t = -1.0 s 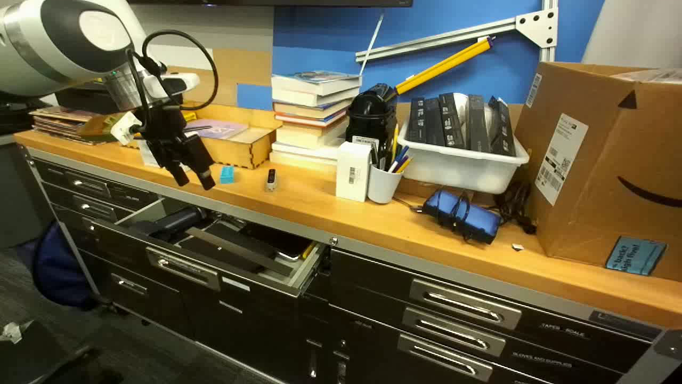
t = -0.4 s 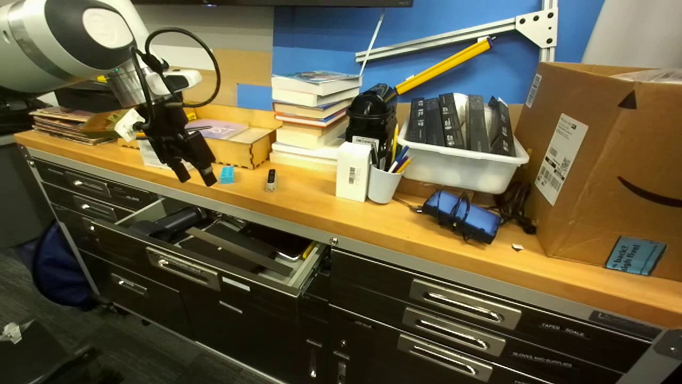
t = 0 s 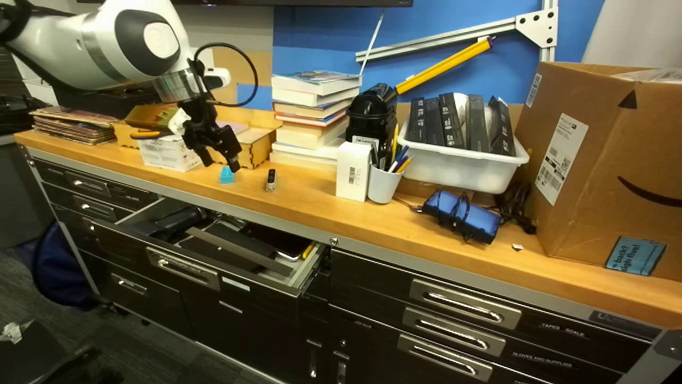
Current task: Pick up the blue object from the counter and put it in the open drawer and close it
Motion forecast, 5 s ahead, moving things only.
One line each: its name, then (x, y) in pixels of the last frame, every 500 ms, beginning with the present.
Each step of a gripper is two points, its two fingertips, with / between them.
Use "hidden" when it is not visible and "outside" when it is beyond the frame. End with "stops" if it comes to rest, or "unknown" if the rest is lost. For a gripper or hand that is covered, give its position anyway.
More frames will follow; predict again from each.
blue toy block: (227, 175) (227, 175) (226, 175) (220, 188) (206, 213) (205, 237) (209, 247) (207, 250) (203, 256) (195, 262) (192, 264)
black drawer with metal handle: (214, 255) (214, 255) (214, 255) (214, 255) (214, 255) (214, 255) (214, 255) (213, 257) (208, 262) (201, 269) (198, 271)
gripper: (236, 170)/(211, 166) (241, 174)/(215, 165) (237, 181)/(219, 176) (235, 181)/(225, 179) (215, 207)/(204, 205) (214, 241)/(205, 239) (221, 240)/(201, 235) (222, 265)/(193, 254) (221, 282)/(189, 265) (209, 291)/(176, 274) (208, 301)/(175, 286)

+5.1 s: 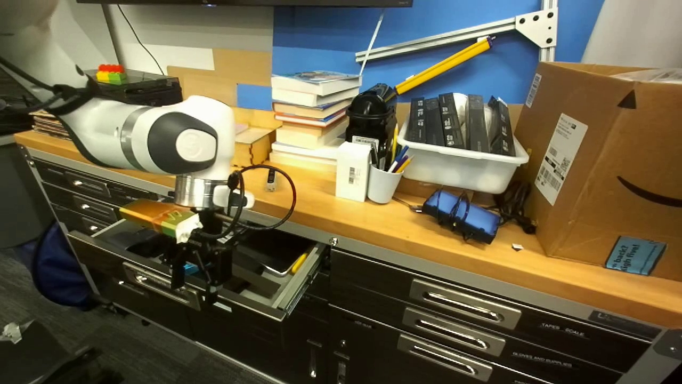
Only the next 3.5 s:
black drawer with metal handle: (198, 271) (210, 259) (228, 241) (237, 234) stops
gripper: (210, 303)/(178, 289) (217, 302)/(193, 288) (246, 268)/(230, 258) (261, 255)/(249, 245) (258, 253)/(249, 241) (255, 269)/(241, 259) (262, 270)/(253, 264) (259, 245)/(249, 238)

